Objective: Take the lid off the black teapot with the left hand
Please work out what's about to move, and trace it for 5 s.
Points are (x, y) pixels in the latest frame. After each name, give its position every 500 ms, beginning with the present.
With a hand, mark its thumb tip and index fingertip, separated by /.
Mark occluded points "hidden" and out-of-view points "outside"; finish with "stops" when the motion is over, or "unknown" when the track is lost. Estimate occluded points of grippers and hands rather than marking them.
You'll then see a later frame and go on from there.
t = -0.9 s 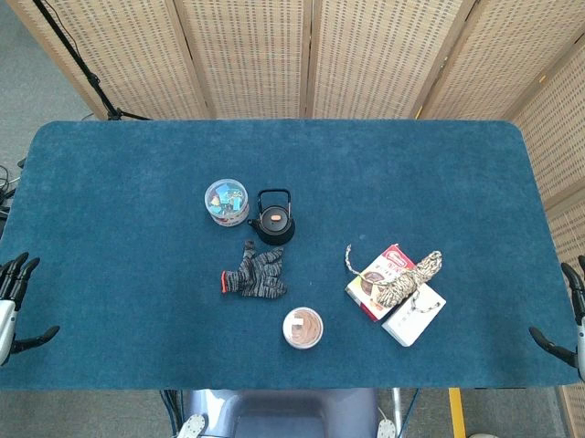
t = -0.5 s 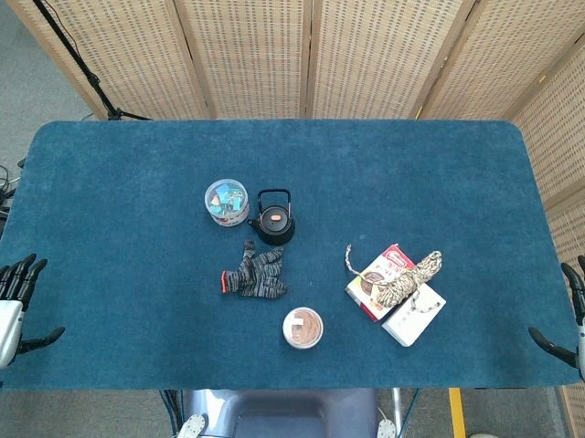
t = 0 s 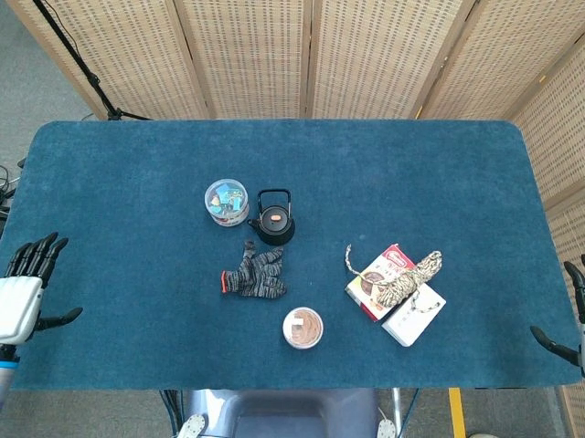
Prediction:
black teapot lid with wooden knob: (275, 219) (275, 219) (275, 219) (275, 219) (275, 219) (275, 219) (275, 219) (274, 220) (269, 219) (238, 227) (213, 237)
left robot hand: (81, 309)/(68, 239) (155, 249)/(165, 179) (229, 232)/(243, 196) (254, 223)/(264, 197) (267, 223)/(273, 203) (272, 223)/(277, 208) (273, 223)/(277, 212) (273, 224)/(275, 214) (267, 222)/(270, 212) (235, 230)/(238, 220) (210, 240)/(212, 230)
right robot hand: (531, 327)/(565, 263) (540, 322)/(576, 257) (543, 318)/(579, 253) (547, 312)/(583, 248) (551, 312)/(583, 247) (554, 311)/(583, 247) (556, 310)/(583, 246) (555, 310)/(583, 246) (554, 310)/(583, 246) (550, 311)/(583, 247) (547, 312)/(583, 248)

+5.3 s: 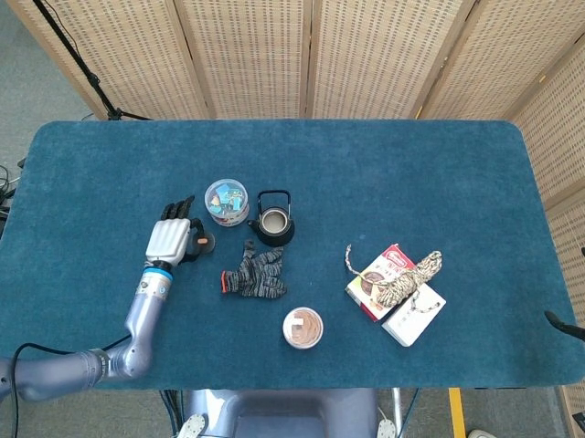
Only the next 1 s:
left robot hand: (200, 246)/(201, 236) (199, 262)/(200, 209) (156, 261)/(146, 196)

